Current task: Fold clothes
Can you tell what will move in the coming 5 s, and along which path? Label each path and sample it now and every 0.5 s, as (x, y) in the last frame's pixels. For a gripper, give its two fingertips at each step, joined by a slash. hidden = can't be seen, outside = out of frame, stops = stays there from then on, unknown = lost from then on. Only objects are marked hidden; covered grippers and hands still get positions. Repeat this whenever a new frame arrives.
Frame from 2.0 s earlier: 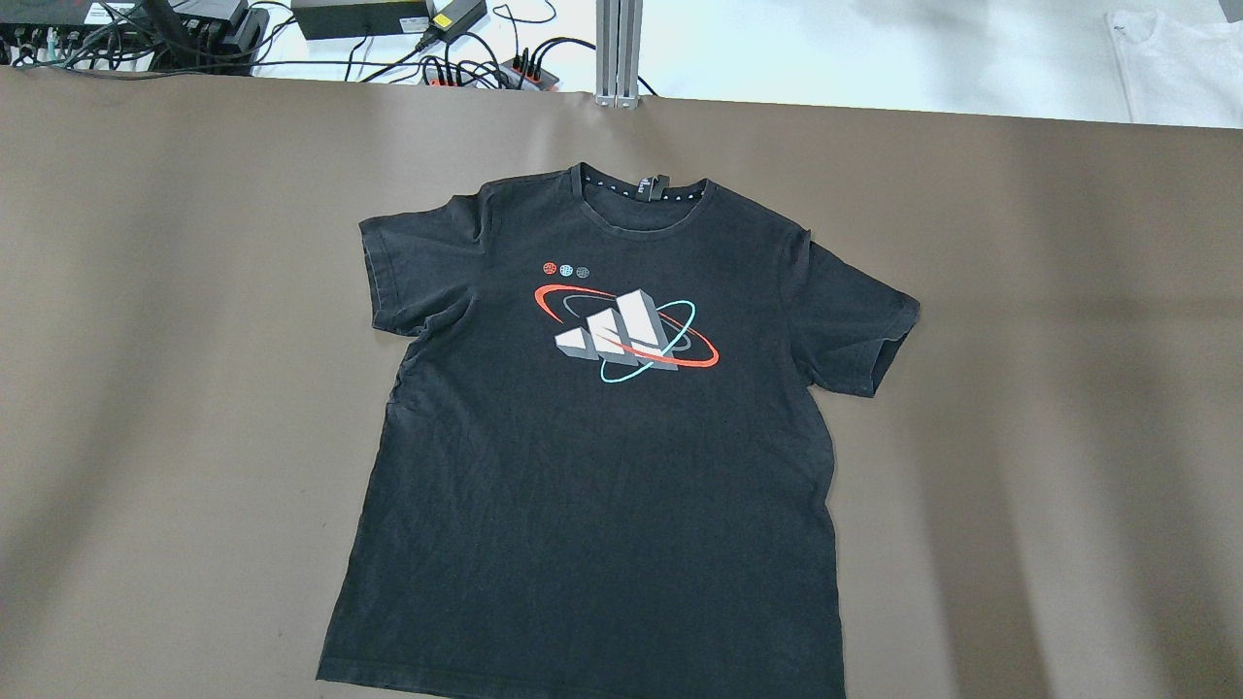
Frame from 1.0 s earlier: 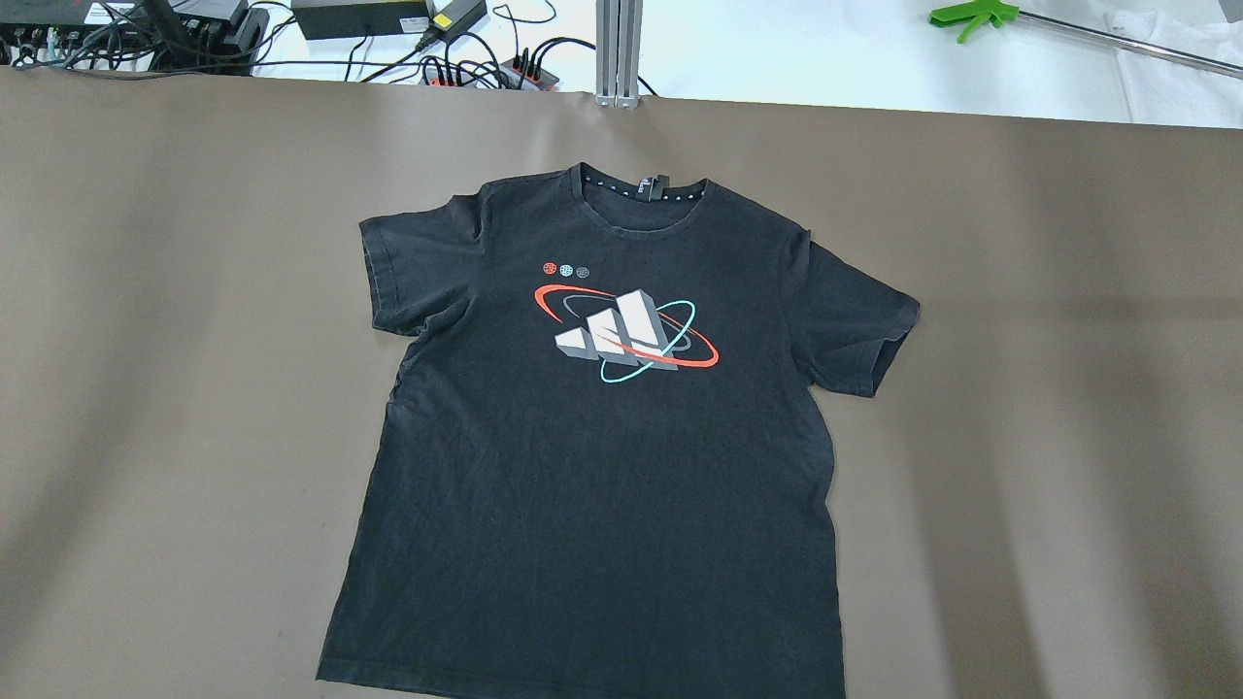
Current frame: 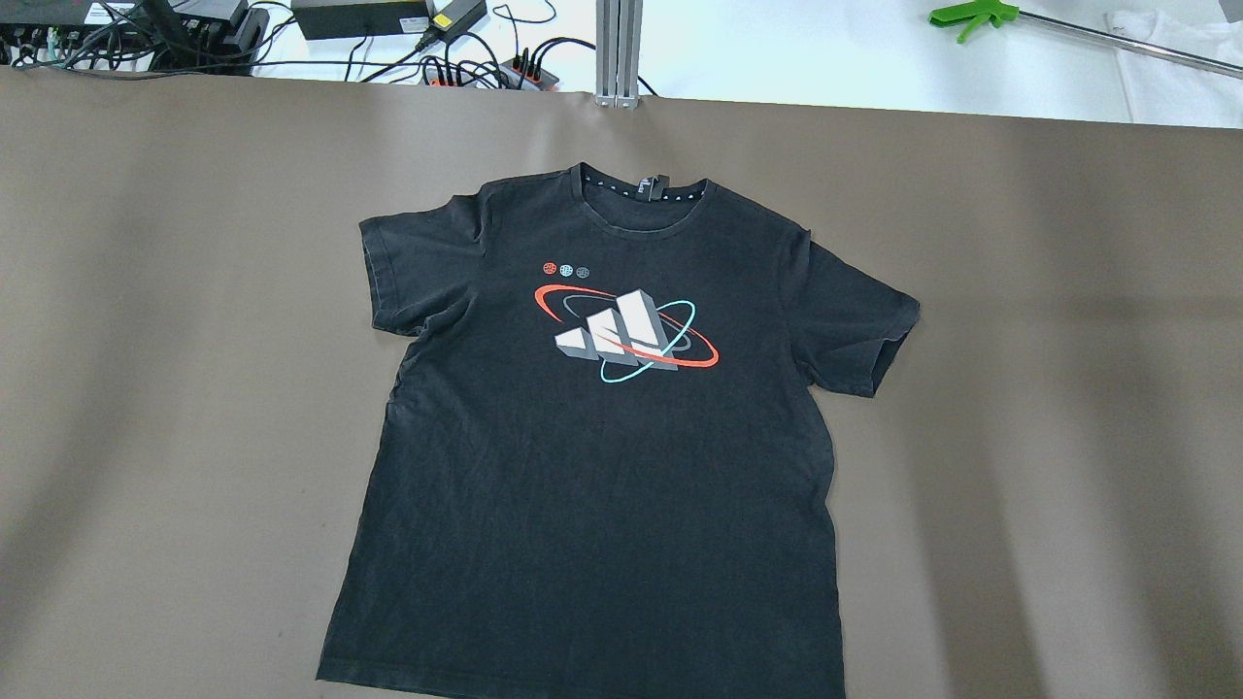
robot's left gripper: outside outside outside (12, 122)/(90, 143) (119, 137)/(188, 147) (165, 142)/(231, 147) stops
robot's right gripper: outside outside (1212, 269)/outside (1089, 278)/(1157, 261) (964, 310)/(1024, 305) (896, 317)/(952, 318) (884, 320)/(941, 320) (870, 333)/(926, 333) (866, 340)/(910, 340) (871, 332)/(873, 331) (837, 306)/(839, 306)

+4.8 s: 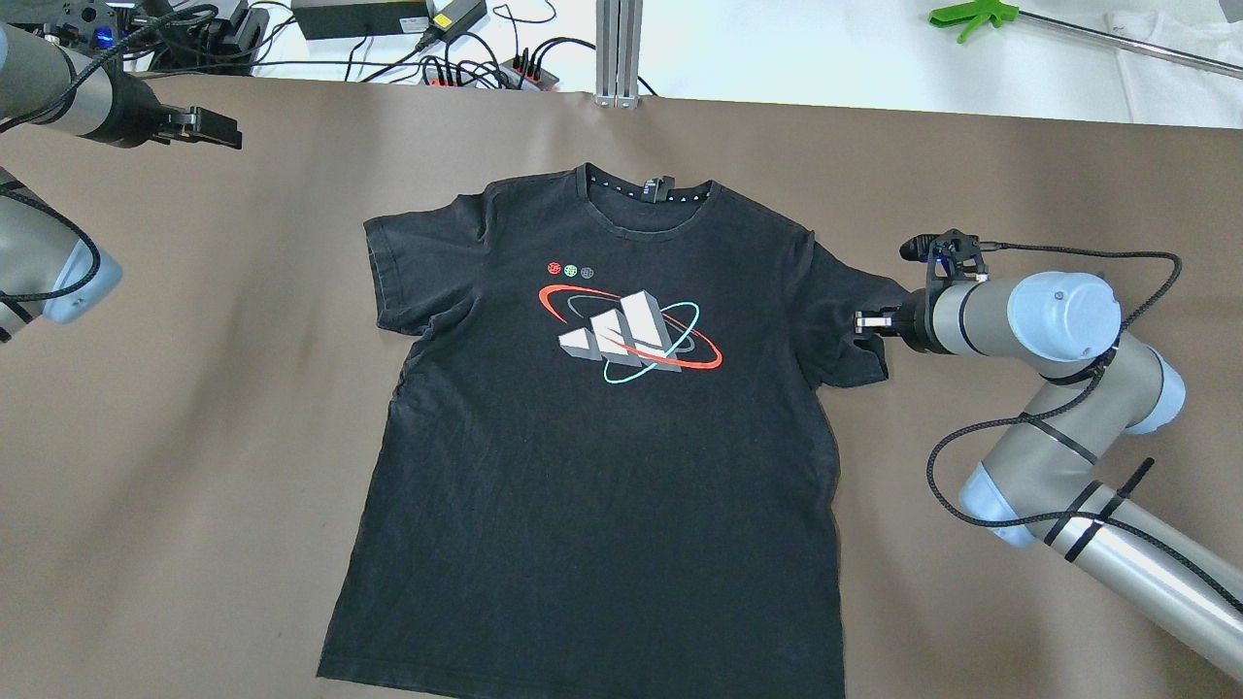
robot's left gripper: (171, 136)/(238, 141) (170, 137)/(237, 142) (170, 136)/(237, 142) (173, 137)/(240, 143) (178, 139)/(244, 145) (183, 139)/(249, 144) (263, 187)/(324, 184) (314, 219)/(375, 211) (348, 257)/(410, 250) (347, 271)/(408, 266) (349, 281)/(410, 277)
robot's right gripper: (859, 323)/(861, 323) (809, 290)/(811, 290) (755, 279)/(757, 279) (743, 285)/(745, 285) (727, 285)/(765, 284) (718, 284)/(778, 284) (731, 282)/(792, 283) (756, 292)/(817, 293) stops

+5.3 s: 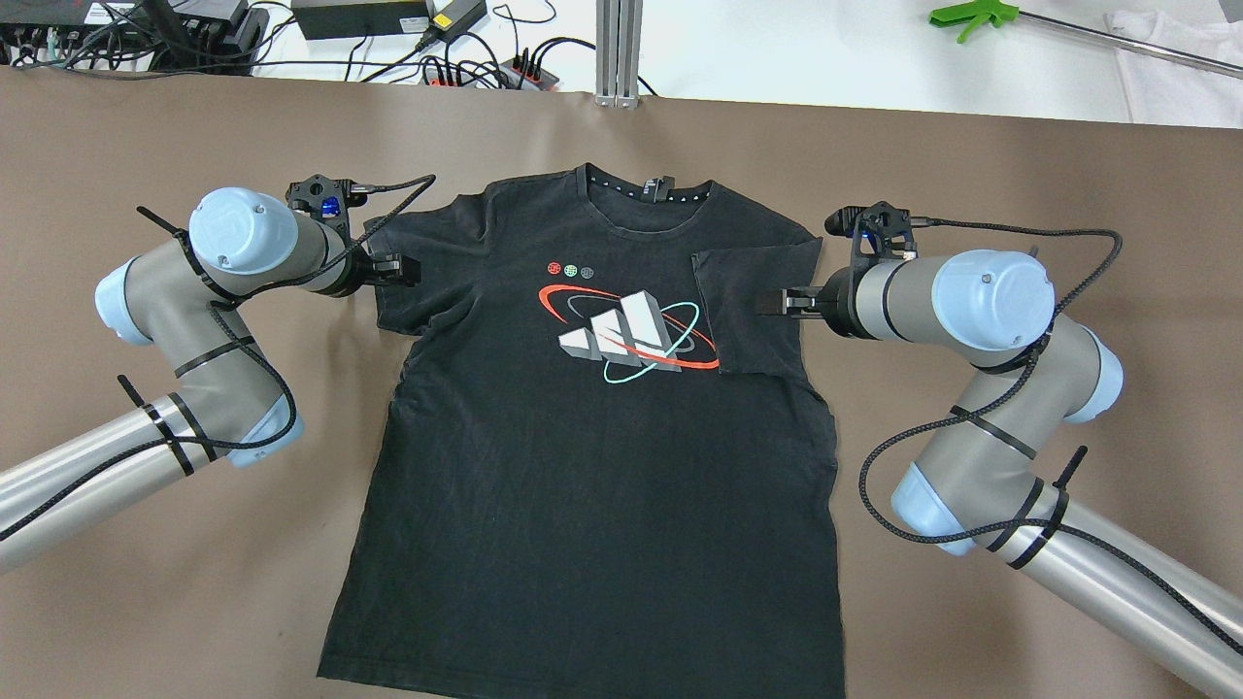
robot's left gripper: (351, 284)/(410, 281) (349, 288)/(407, 285) (357, 286)/(410, 283) (386, 284)/(399, 283) (411, 264)/(411, 264) (456, 255)/(456, 255) (511, 272)/(511, 272) (530, 279)/(530, 279) (521, 286)/(553, 283) (522, 273)/(586, 266) (520, 234)/(588, 220)

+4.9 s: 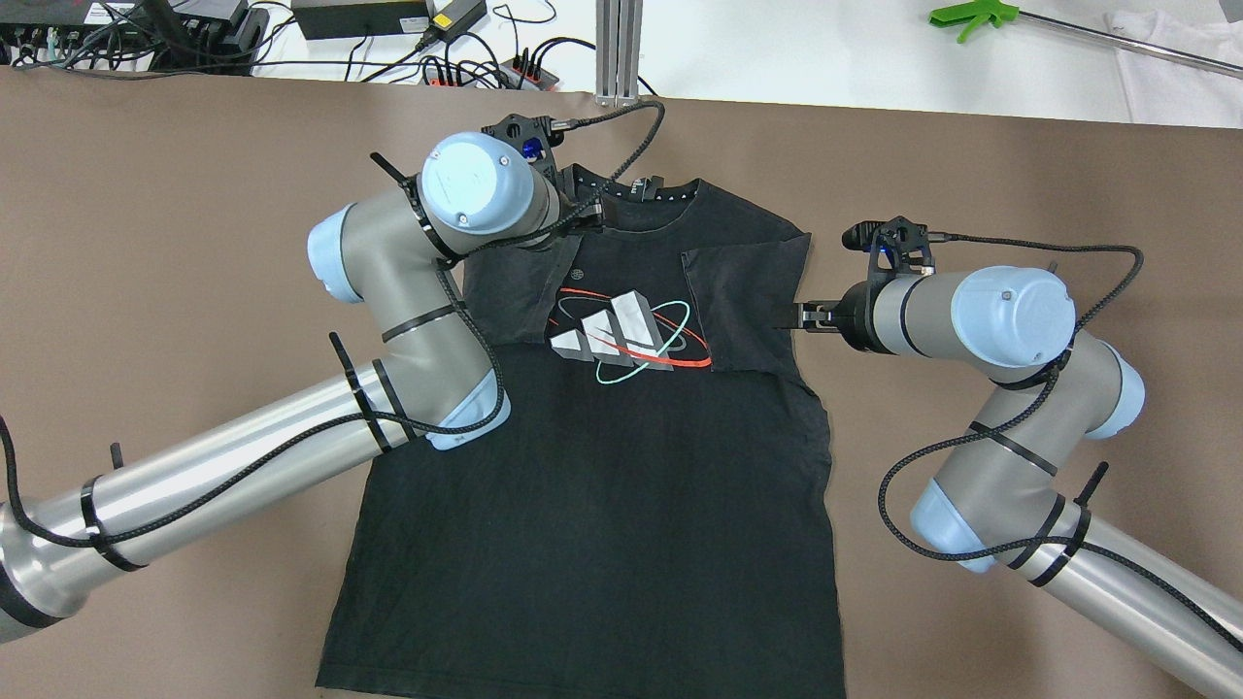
robot's left gripper: (529, 237)/(596, 226) (471, 265)/(540, 243) (407, 333)/(476, 303) (372, 378)/(441, 346) (374, 383)/(444, 352) (368, 384)/(438, 353) stops
robot's right gripper: (776, 316)/(837, 318) (804, 331)/(864, 334) (860, 388)/(920, 399) (877, 501)/(934, 516) (848, 598)/(907, 605) (824, 661)/(886, 666) outside outside outside outside outside

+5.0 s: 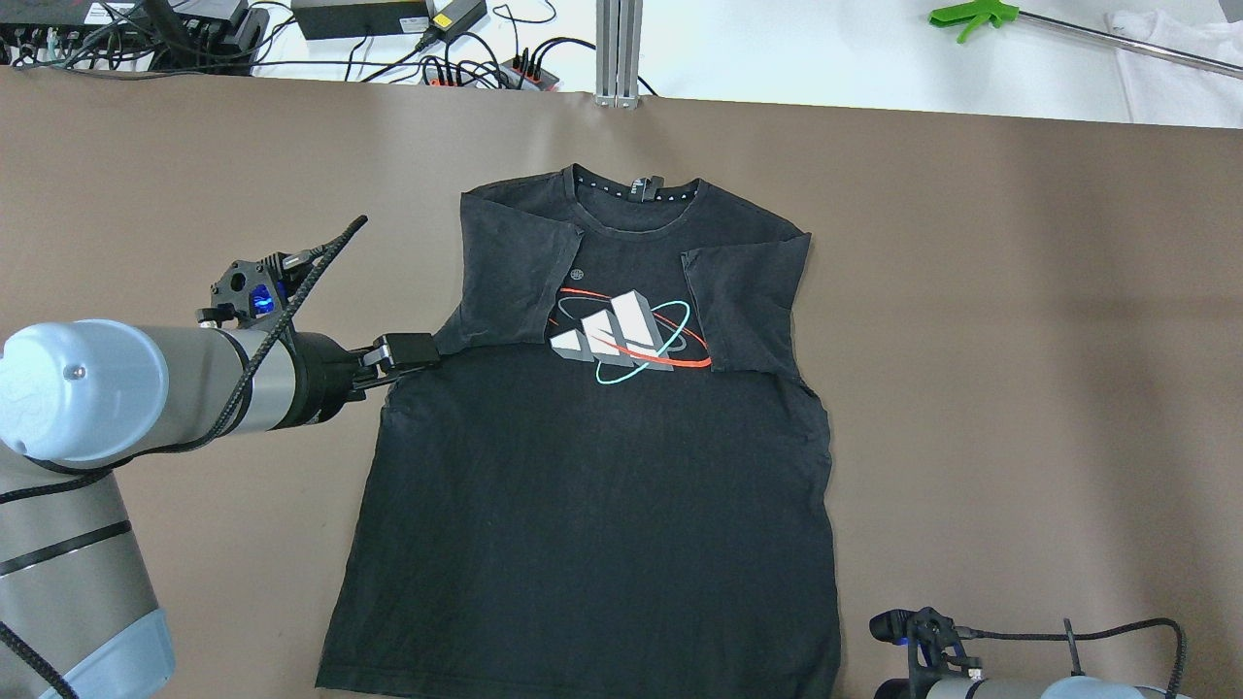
robot's left gripper: (366, 387)/(436, 358) (384, 422)/(455, 396) (393, 504)/(464, 484) (366, 575)/(435, 563) (354, 617)/(424, 610) (331, 635)/(401, 630) (323, 654)/(393, 650) (306, 658)/(376, 655) (311, 663)/(376, 662) (343, 660)/(361, 660) (362, 656)/(365, 656)
robot's right gripper: outside outside (799, 693)/(801, 693) (797, 684)/(799, 685) (796, 681)/(798, 681) (794, 676)/(796, 677) stops

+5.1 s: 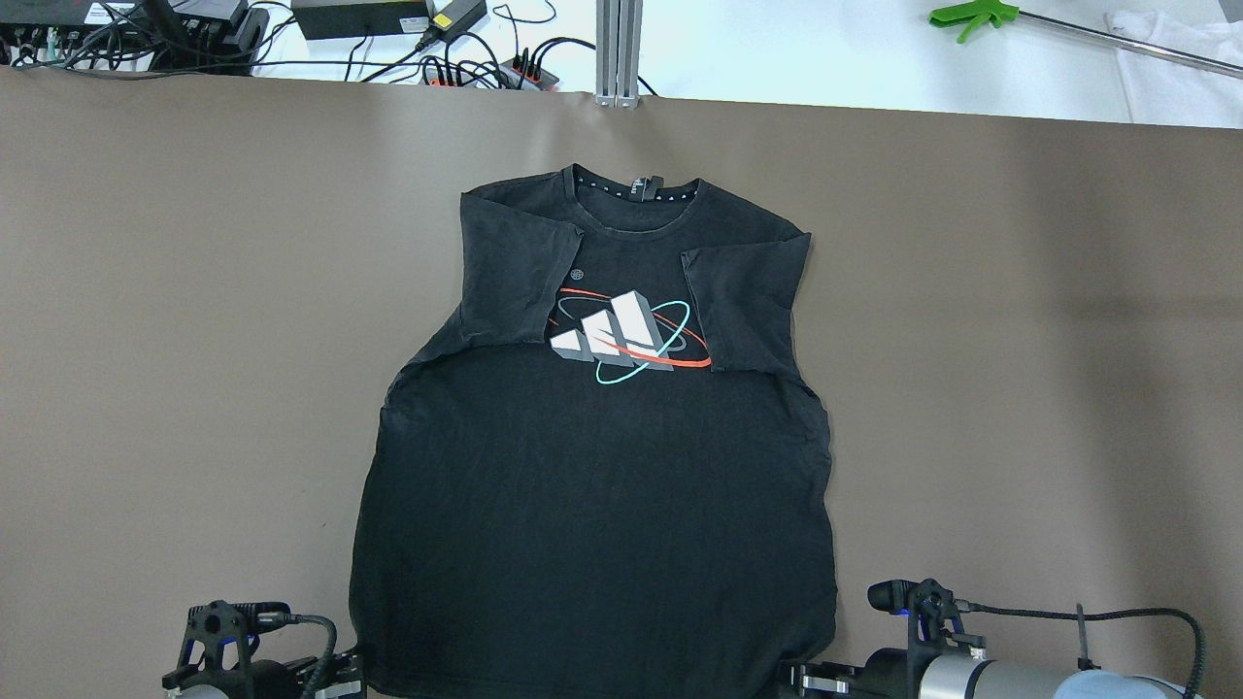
black printed t-shirt: (604, 452) (603, 451) (594, 492) (593, 525) (595, 502) (598, 468) (597, 437) (593, 424) (596, 411) (598, 404) (602, 396)
robot's left gripper: (368, 652)/(371, 652) (372, 593)/(375, 592) (343, 633)/(345, 633) (297, 677)/(299, 677) (309, 588)/(311, 588) (312, 538)/(314, 538) (325, 449)/(327, 449) (325, 370)/(327, 369) (350, 330)/(352, 329) (373, 310)/(375, 309) (386, 277)/(388, 276)
robot's right gripper: (786, 674)/(788, 674) (776, 680)/(778, 681) outside outside (845, 689)/(845, 690) (836, 575)/(837, 576) (822, 476)/(823, 477) (830, 425)/(832, 426) (838, 387)/(839, 388) (825, 357)/(826, 357) (825, 333)/(826, 334)

